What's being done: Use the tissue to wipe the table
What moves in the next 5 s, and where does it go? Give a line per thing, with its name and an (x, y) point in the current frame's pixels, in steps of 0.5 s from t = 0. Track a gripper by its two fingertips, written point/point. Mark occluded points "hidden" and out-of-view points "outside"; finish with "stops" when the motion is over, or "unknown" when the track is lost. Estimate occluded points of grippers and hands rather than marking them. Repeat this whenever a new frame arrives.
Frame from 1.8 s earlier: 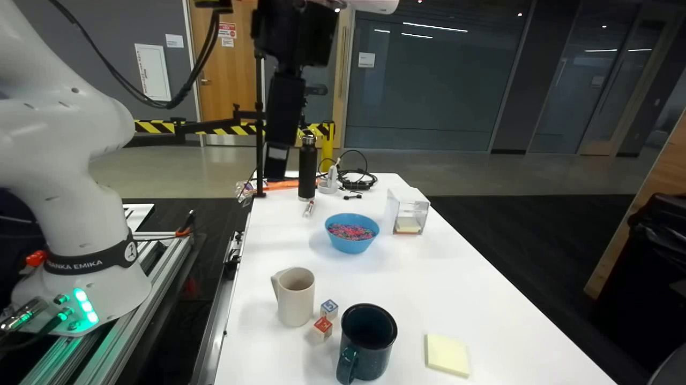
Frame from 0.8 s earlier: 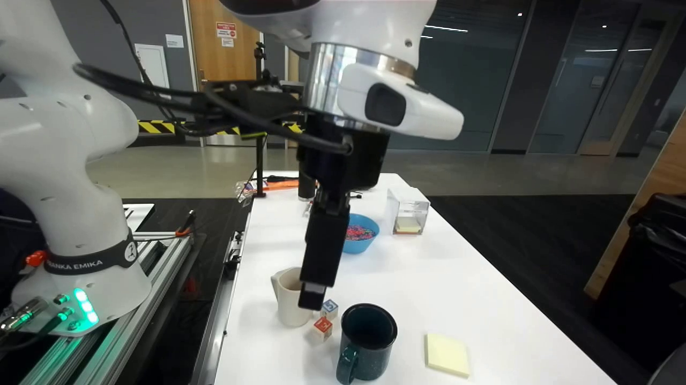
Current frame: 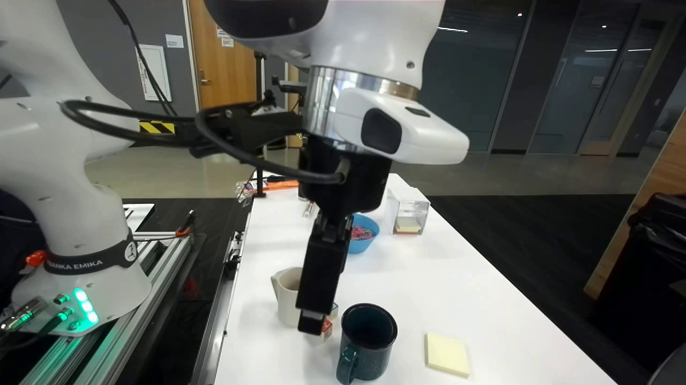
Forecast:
gripper: (309, 331)/(324, 277) outside/(348, 348) outside outside outside outside outside outside outside outside outside

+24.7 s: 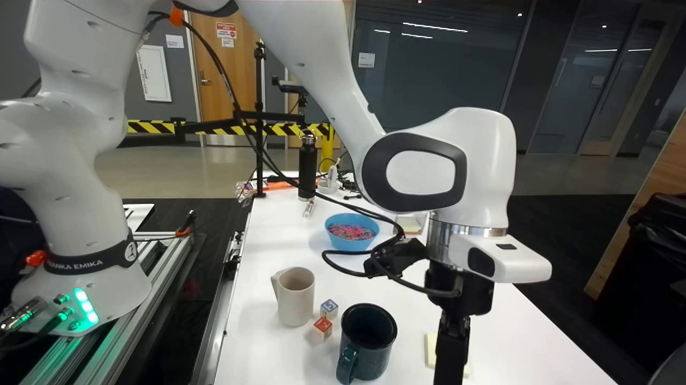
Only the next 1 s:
gripper: outside/(452, 372) (448, 377)/(438, 336) (439, 367)/(428, 326)

